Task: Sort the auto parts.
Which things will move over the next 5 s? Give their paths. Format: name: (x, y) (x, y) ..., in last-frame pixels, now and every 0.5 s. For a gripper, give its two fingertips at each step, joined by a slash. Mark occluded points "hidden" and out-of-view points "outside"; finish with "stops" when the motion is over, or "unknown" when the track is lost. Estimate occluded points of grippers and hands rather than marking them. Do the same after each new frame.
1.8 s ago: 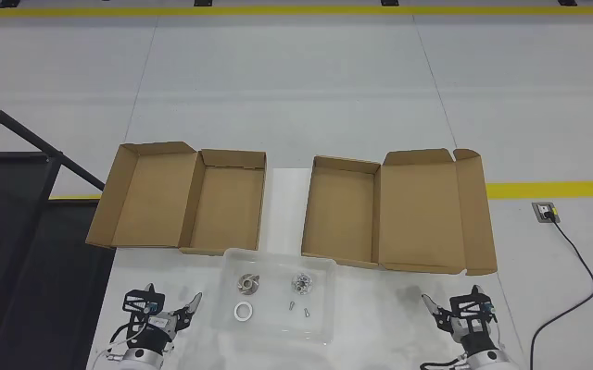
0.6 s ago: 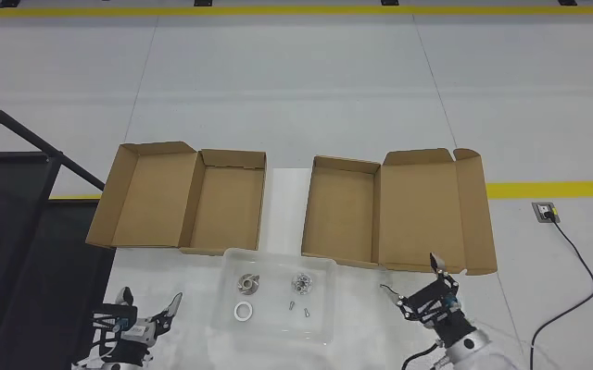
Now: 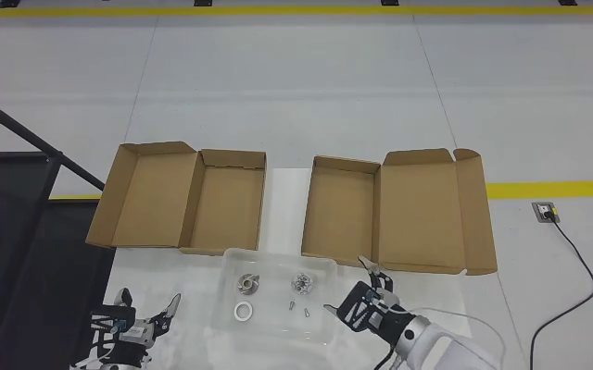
silver cylindrical metal part: (302, 283) (302, 283) (302, 283) hidden hidden hidden (290, 272) (312, 235) hidden hidden hidden
robot's right gripper: (325, 308)/(366, 253) (315, 312)/(354, 256) (279, 326)/(300, 267) (286, 316)/(312, 266) (286, 312)/(314, 265) (290, 303)/(312, 269) (277, 287)/(290, 266) (299, 231)/(316, 208) (319, 202)/(337, 187) (321, 201)/(339, 187) (328, 203)/(346, 192)

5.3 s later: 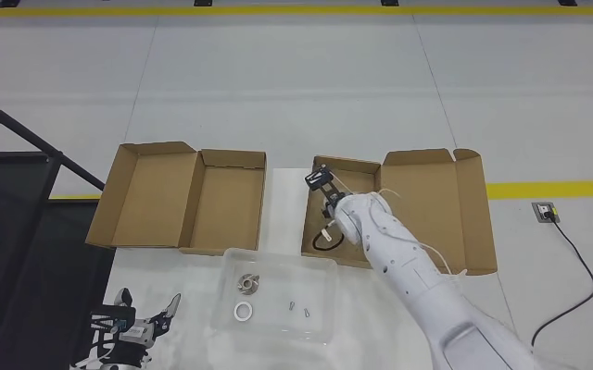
robot's right gripper: (326, 206)/(343, 196) (325, 210)/(344, 198) (316, 208)/(356, 186) (298, 209)/(338, 175) (295, 291)/(317, 232) (288, 303)/(305, 243) (278, 318)/(306, 265) (271, 311)/(307, 266) (277, 306)/(312, 280) (284, 304)/(305, 293) (283, 304)/(303, 296)

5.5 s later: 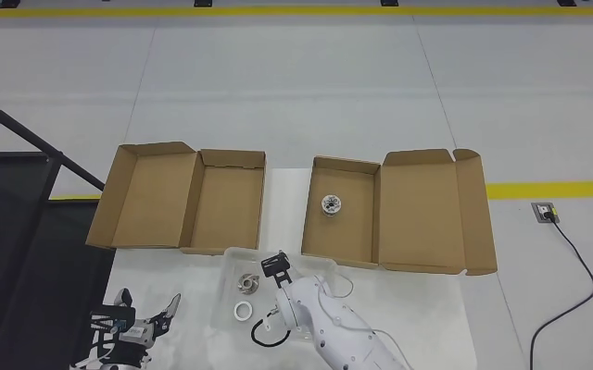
robot's right gripper: (285, 304)/(302, 297) (291, 292)/(291, 291) (300, 244)/(301, 243) (334, 217)/(334, 216) (339, 230)/(340, 230) (329, 227)/(351, 224) (310, 241)/(336, 230) (273, 312)/(313, 274) (272, 320)/(316, 279) (287, 315)/(311, 301) (293, 316)/(312, 306)

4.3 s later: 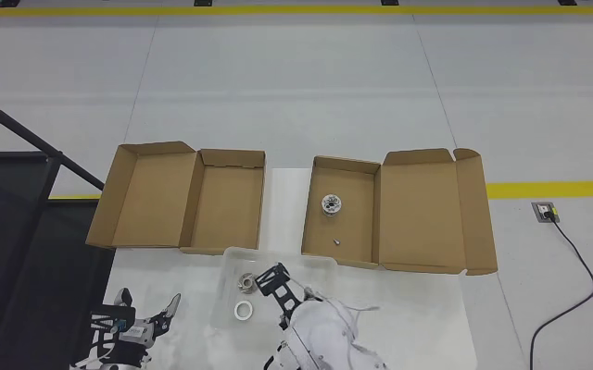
robot's right gripper: (280, 320)/(317, 294) (291, 317)/(311, 305) (293, 314)/(313, 305) (296, 315)/(312, 309) (302, 307)/(303, 306) (295, 281)/(296, 280) (297, 280)/(297, 280) (323, 227)/(324, 227) (344, 214)/(345, 214) (353, 217)/(354, 217) (347, 215)/(366, 221)

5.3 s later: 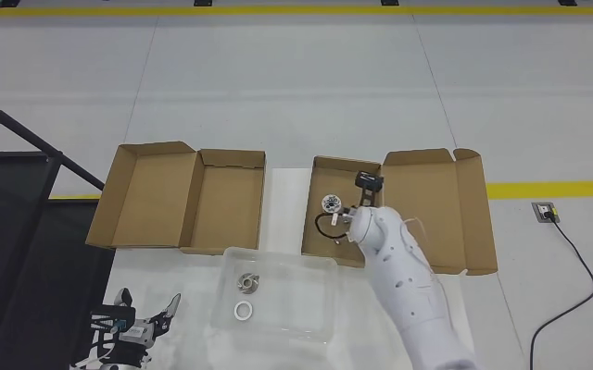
robot's left gripper: (122, 291)/(184, 297) (122, 291)/(184, 297) (122, 291)/(184, 297) (126, 275)/(190, 291) (176, 233)/(223, 286) (187, 233)/(230, 289) (241, 249)/(245, 309) (253, 251)/(248, 310) (249, 247)/(242, 304) (252, 263)/(246, 304) (253, 272)/(247, 300)
robot's right gripper: (348, 210)/(367, 216) (322, 218)/(345, 219) (251, 268)/(283, 249) (246, 278)/(298, 247) (270, 311)/(327, 267) (283, 302)/(344, 269) stops

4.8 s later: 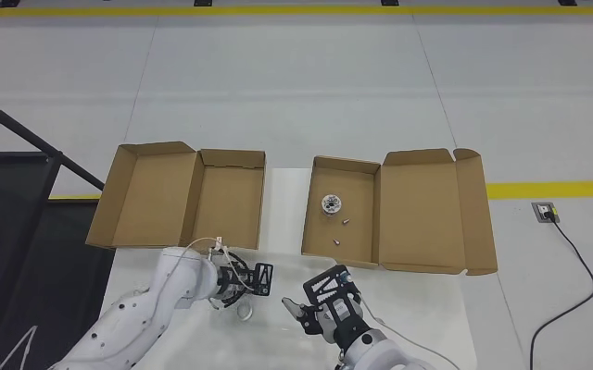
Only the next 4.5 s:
metal impeller: (247, 284) (247, 284) hidden hidden hidden (232, 260) (202, 239) (186, 227) (196, 219) (212, 213)
robot's left gripper: (251, 270)/(246, 300) (253, 273)/(246, 300) (250, 274)/(244, 298) (253, 274)/(247, 296) (251, 279)/(249, 288) (247, 260)/(246, 270) (189, 220)/(194, 229) (185, 221)/(190, 230) (199, 204)/(203, 213) (214, 204)/(217, 212)

